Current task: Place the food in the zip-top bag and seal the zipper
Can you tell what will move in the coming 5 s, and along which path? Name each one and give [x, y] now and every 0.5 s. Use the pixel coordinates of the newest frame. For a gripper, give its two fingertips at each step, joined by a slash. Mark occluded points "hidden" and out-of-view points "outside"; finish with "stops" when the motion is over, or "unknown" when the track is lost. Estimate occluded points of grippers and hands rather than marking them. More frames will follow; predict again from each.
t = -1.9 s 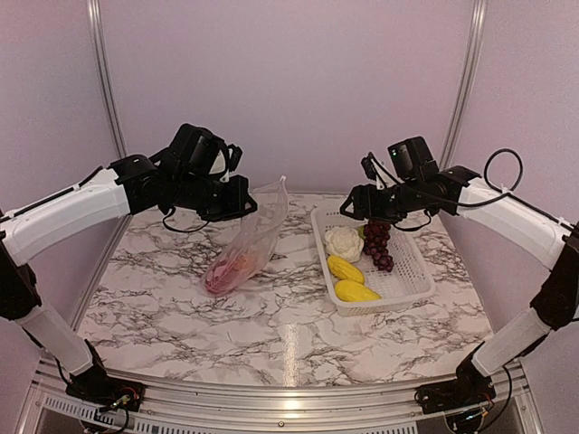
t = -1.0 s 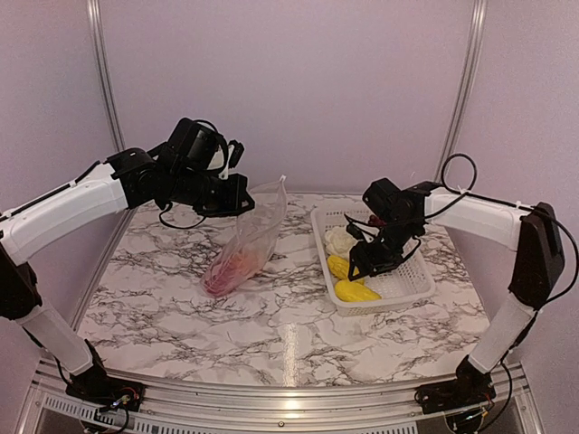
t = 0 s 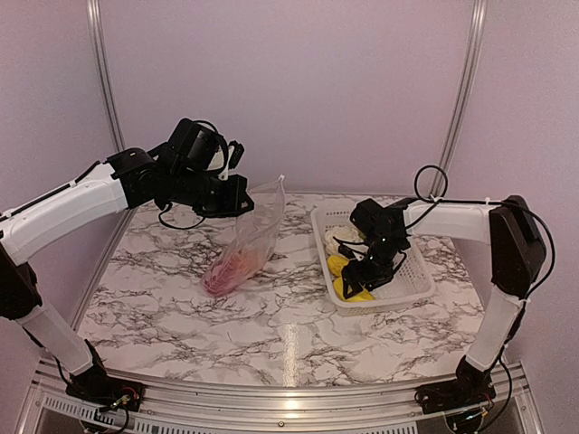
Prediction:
clear zip-top bag: [248, 241] [248, 241] [248, 241] [248, 241] [249, 240] [250, 238] [248, 227] [250, 234] [257, 239] [261, 239] [257, 242]
smooth yellow mango: [354, 289] [355, 279] [346, 229] [307, 171] [283, 193] [263, 239] [250, 269] [248, 276] [249, 281] stops
orange toy fruit: [244, 262] [244, 262] [244, 262] [244, 262] [247, 262] [252, 262] [255, 251] [257, 255] stops
robot's left gripper: [252, 207]/[252, 207] [252, 207]/[252, 207] [251, 206]/[251, 206] [251, 206]/[251, 206] [251, 205]/[251, 205] [251, 199]/[251, 199] [236, 180]/[236, 180] [242, 211]/[242, 211] [255, 203]/[255, 203] [259, 205]/[259, 205] [251, 212]/[251, 212]
robot's right gripper: [345, 297]/[366, 290] [348, 293]/[366, 287] [341, 233]/[359, 230] [301, 164]/[316, 167] [271, 159]/[281, 165] [257, 170]/[273, 174] [282, 158]/[301, 160] [334, 185]/[356, 189] [340, 206]/[364, 207] [338, 237]/[362, 233] [343, 255]/[366, 248]

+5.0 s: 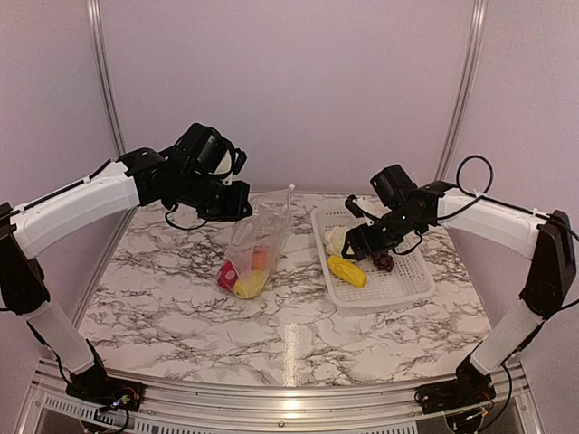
yellow corn cob: [346, 270] [346, 271] [346, 273] [348, 252] [351, 225] [348, 196] [316, 163] [291, 162] [276, 181] [269, 232] [267, 260]
robot's left gripper: [251, 213]/[251, 213] [251, 211]/[251, 211] [251, 207]/[251, 207] [251, 208]/[251, 208] [251, 209]/[251, 209] [254, 209]/[254, 209] [258, 210]/[258, 210] [258, 205]/[258, 205] [254, 202]/[254, 202] stops
robot's right gripper: [343, 255]/[366, 248] [336, 267]/[357, 260] [334, 271]/[351, 266] [338, 276]/[352, 272] [344, 268]/[357, 264] [344, 183]/[357, 182] [309, 155]/[321, 156] [281, 163]/[291, 164] [267, 180]/[277, 180] [263, 179]/[282, 179] [283, 179]/[303, 180]

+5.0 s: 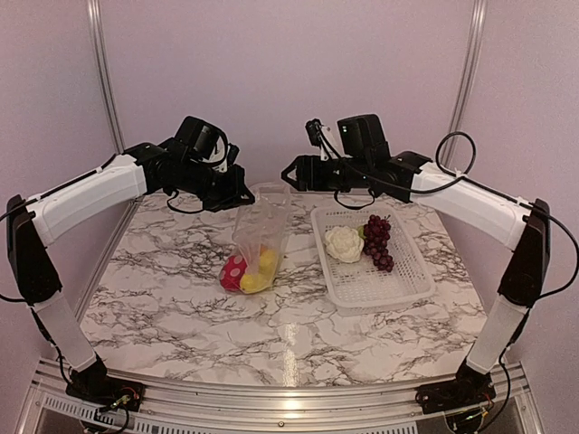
clear zip-top bag: [259, 239] [259, 238] [261, 224] [241, 225] [234, 234] stops
smooth yellow mango: [255, 280] [255, 280] [269, 266] [244, 266] [236, 278] stops
yellow corn cob: [267, 260] [267, 260] [270, 240] [246, 239] [238, 246] stops
white cauliflower with green leaf: [344, 243] [344, 243] [344, 243] [344, 243] [344, 243] [344, 243] [344, 243] [344, 243] [344, 243] [335, 259] [329, 267]
white perforated plastic basket: [372, 259] [372, 259] [372, 259] [372, 259] [372, 259] [372, 259] [372, 259] [372, 259] [372, 259] [364, 266] [359, 271]
bunch of dark red grapes: [378, 242] [378, 242] [378, 242] [378, 242] [378, 242] [378, 242] [378, 242] [378, 242] [378, 242] [368, 251] [360, 254]
red toy mushroom with white dots: [234, 273] [234, 273] [250, 269] [223, 269] [213, 274] stops
orange toy fruit: [260, 256] [260, 256] [262, 251] [233, 250] [220, 256] stops
robot's left gripper: [253, 201]/[253, 201] [255, 200]/[255, 200] [245, 196]/[245, 196] [223, 171]/[223, 171] [230, 196]/[230, 196] [231, 203]/[231, 203] [231, 201]/[231, 201] [231, 199]/[231, 199] [232, 200]/[232, 200] [226, 204]/[226, 204] [223, 206]/[224, 206]
robot's right gripper: [282, 176]/[302, 178] [283, 199]/[290, 200] [275, 179]/[275, 179] [261, 151]/[270, 156] [318, 173]/[331, 179] [350, 204]/[366, 210] [356, 222]/[371, 230] [352, 233]/[363, 240] [347, 223]/[355, 227] [339, 261]/[349, 263] [354, 225]/[369, 228]

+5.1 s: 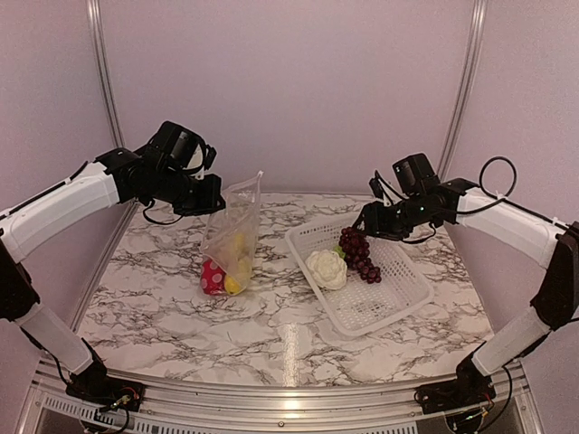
clear zip-top bag: [231, 236] [229, 237] [229, 237] [229, 237] [230, 236] [231, 236] [238, 238] [248, 239] [249, 246] [248, 251] [250, 251]
white cauliflower with green leaf: [327, 269] [327, 269] [327, 268] [322, 265] [332, 245] [348, 222] [346, 194] [322, 170] [309, 183] [300, 203] [294, 227]
robot's left gripper: [223, 206]/[223, 206] [222, 207]/[222, 207] [222, 207]/[222, 207] [221, 208]/[221, 208] [220, 208]/[221, 208] [224, 204]/[224, 204] [237, 204]/[237, 204] [261, 202]/[261, 202] [276, 209]/[276, 209] [273, 205]/[273, 205] [278, 205]/[278, 205]
robot's right gripper: [353, 230]/[370, 233] [346, 247]/[365, 258] [333, 260]/[354, 275] [320, 260]/[335, 274] [325, 241]/[335, 248] [349, 222]/[364, 223] [359, 183]/[375, 185] [329, 166]/[343, 170] [309, 179]/[321, 187] [310, 200]/[322, 207] [297, 227]/[312, 231]

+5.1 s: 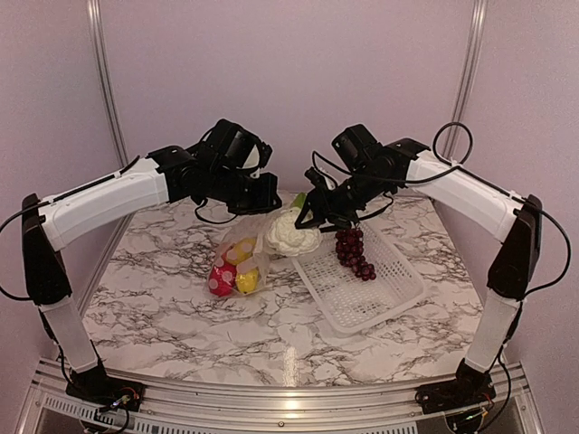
clear zip-top bag: [250, 251] [255, 249] [257, 248] [257, 246] [254, 241] [252, 239] [247, 238] [245, 237] [244, 234] [231, 223] [215, 224]
smooth yellow mango: [247, 279] [257, 276] [262, 273] [264, 273] [262, 272] [262, 271] [260, 271] [259, 271] [259, 270] [244, 263] [221, 265]
yellow corn cob: [241, 252] [242, 255] [247, 256] [252, 256] [253, 255] [254, 253] [254, 252] [253, 251] [252, 250] [240, 241] [216, 241]
white cauliflower with green leaf: [293, 231] [291, 222] [283, 222] [281, 241] [265, 295] [170, 360] [184, 369] [226, 361] [249, 353] [255, 352] [255, 353]
red toy mushroom with white dots: [223, 278] [233, 280] [238, 281] [241, 281] [240, 281] [239, 281] [238, 281] [237, 281] [237, 281] [223, 271] [199, 271]
orange toy fruit: [228, 258] [236, 259] [238, 259] [239, 258] [237, 258] [236, 258] [235, 260] [235, 260] [235, 260] [223, 253] [203, 252]
robot's left gripper: [281, 206]/[281, 206] [283, 204]/[283, 204] [283, 206]/[283, 206] [267, 201]/[267, 201] [260, 196]/[260, 196] [250, 191]/[250, 191] [242, 195]/[242, 195] [238, 196]/[238, 196] [236, 198]/[236, 198] [199, 174]/[199, 174] [198, 181]/[198, 181]
robot's right gripper: [297, 226]/[312, 230] [297, 216]/[312, 223] [285, 202]/[306, 221] [285, 195]/[302, 216] [300, 216]/[317, 231] [277, 273]/[295, 270] [264, 251]/[281, 246] [266, 227]/[287, 227] [260, 215]/[264, 217] [260, 184]/[260, 184] [257, 201]/[269, 206]

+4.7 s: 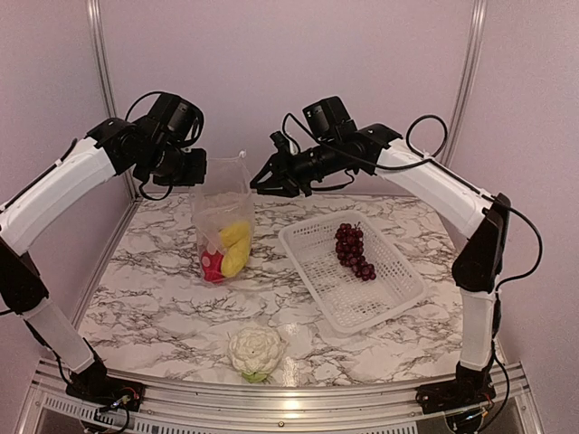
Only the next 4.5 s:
clear zip-top bag: [223, 217] [212, 228] [211, 229] [210, 231] [210, 231] [210, 232] [211, 235] [213, 238] [218, 239] [222, 236]
smooth yellow mango: [235, 258] [214, 270] [214, 270] [214, 270] [215, 271] [215, 272] [215, 273] [215, 273] [222, 272] [225, 273]
yellow corn cob: [232, 235] [207, 244] [208, 245] [210, 246] [210, 247] [210, 249] [210, 249] [211, 250] [219, 249] [222, 250]
white cauliflower with green leaf: [255, 353] [255, 353] [255, 353] [254, 354] [249, 359] [247, 348] [250, 270] [253, 196] [254, 183] [249, 192]
red toy mushroom with white dots: [214, 264] [191, 275] [192, 275] [192, 275] [192, 275] [191, 275] [191, 275] [191, 275] [198, 275] [200, 275]
orange toy fruit: [214, 248] [197, 255] [197, 256] [197, 256] [197, 256] [197, 257] [197, 257] [197, 257] [204, 254] [206, 255]
robot's left gripper: [196, 176]/[196, 176] [199, 182]/[199, 182] [200, 182]/[200, 182] [201, 186]/[201, 186] [202, 188]/[202, 188] [202, 190]/[203, 190] [205, 191]/[205, 191] [210, 191]/[210, 191] [214, 186]/[214, 186] [217, 188]/[217, 188]
robot's right gripper: [253, 186]/[259, 190] [262, 225]/[274, 221] [275, 305]/[288, 297] [258, 335]/[274, 322] [241, 347]/[262, 330] [240, 349]/[252, 339] [246, 289]/[258, 280] [257, 178]/[272, 178] [260, 162]/[276, 169] [258, 173]/[272, 183]

